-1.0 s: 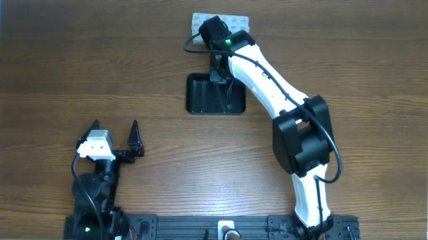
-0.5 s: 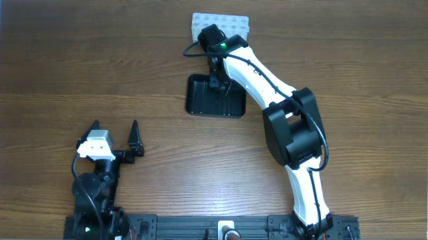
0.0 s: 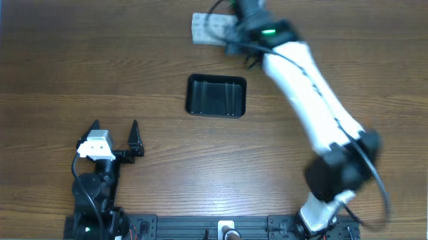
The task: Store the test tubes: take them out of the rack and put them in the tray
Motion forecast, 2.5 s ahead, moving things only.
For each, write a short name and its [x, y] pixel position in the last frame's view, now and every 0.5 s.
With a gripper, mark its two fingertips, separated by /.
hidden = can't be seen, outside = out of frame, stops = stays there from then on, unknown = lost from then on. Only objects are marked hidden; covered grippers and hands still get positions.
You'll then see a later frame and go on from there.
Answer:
robot's right gripper: [236, 28]/[262, 29] [305, 38]/[346, 40] [303, 103]/[343, 105] [303, 118]/[341, 122] stops

